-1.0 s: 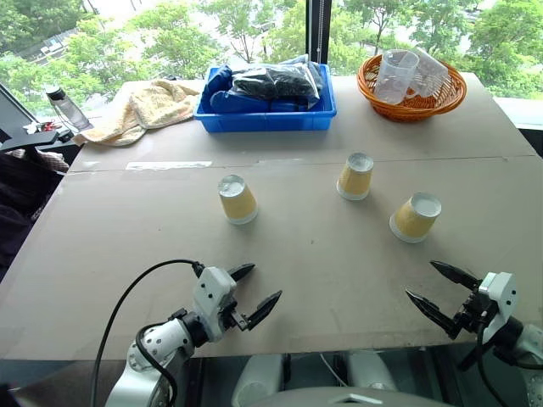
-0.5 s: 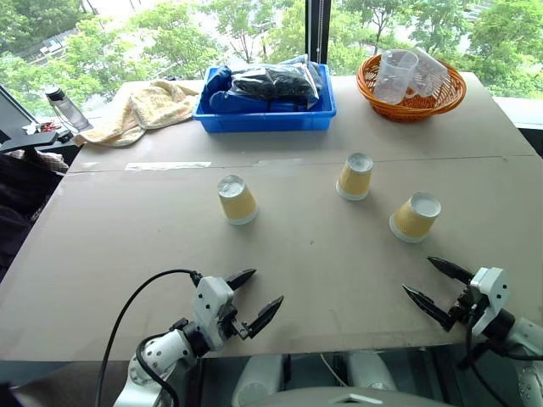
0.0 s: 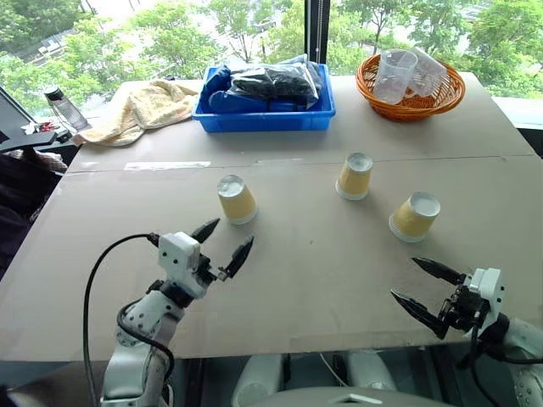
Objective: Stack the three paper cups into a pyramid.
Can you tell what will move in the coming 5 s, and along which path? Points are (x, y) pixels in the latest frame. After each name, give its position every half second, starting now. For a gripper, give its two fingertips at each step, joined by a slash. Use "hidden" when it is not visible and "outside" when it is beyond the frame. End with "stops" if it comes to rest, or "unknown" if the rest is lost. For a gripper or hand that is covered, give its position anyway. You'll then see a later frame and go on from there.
yellow paper cup: (238, 200) (238, 200) (257, 214) (282, 232) (306, 250) stops
yellow paper cup: (414, 217) (414, 217) (414, 217) (414, 217) (414, 217) (414, 217) (412, 215) (412, 212) (378, 238) (345, 262) (344, 259)
left gripper: (220, 218)/(254, 236) (208, 179)/(244, 191) (239, 191)/(269, 208) (274, 208)/(298, 232) (309, 226)/(326, 255) (309, 207)/(325, 251) (287, 201)/(290, 254) (260, 192)/(266, 241) (251, 197)/(256, 245) (242, 203)/(247, 250) (239, 205)/(243, 252)
right gripper: (411, 258)/(390, 291) (388, 231)/(367, 270) (395, 232)/(374, 271) (404, 236)/(382, 273) (413, 239)/(390, 276) (436, 229)/(407, 258) (445, 203)/(413, 222) (432, 194)/(400, 210) (396, 218)/(368, 240) (360, 238)/(337, 267) (357, 234)/(346, 274)

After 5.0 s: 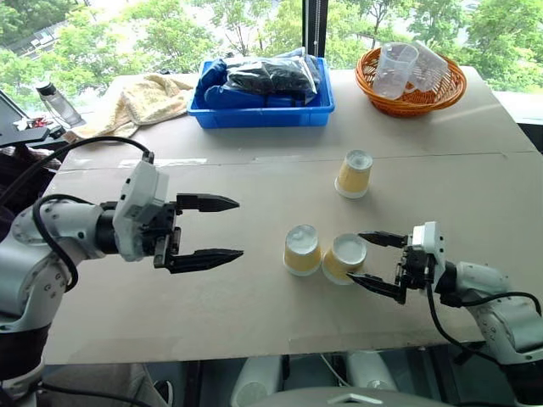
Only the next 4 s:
yellow paper cup: (344, 259) (340, 259) (337, 259) (333, 255) (333, 255) (333, 255) (339, 257) stops
yellow paper cup: (352, 176) (349, 174) (344, 170) (340, 169) (338, 170) (330, 185) (322, 225) stops
left gripper: (239, 205)/(243, 252) (218, 153)/(238, 187) (214, 149)/(236, 180) (216, 153)/(236, 185) (216, 153)/(236, 187) (236, 170)/(246, 213) (263, 192)/(256, 242) (258, 197)/(251, 246) (253, 204)/(252, 249)
right gripper: (357, 234)/(346, 274) (394, 153)/(369, 177) (363, 142)/(339, 163) (350, 143)/(327, 163) (345, 148)/(323, 162) (339, 153)/(316, 185) (319, 192)/(305, 226) (328, 189)/(321, 231) (354, 184)/(349, 227)

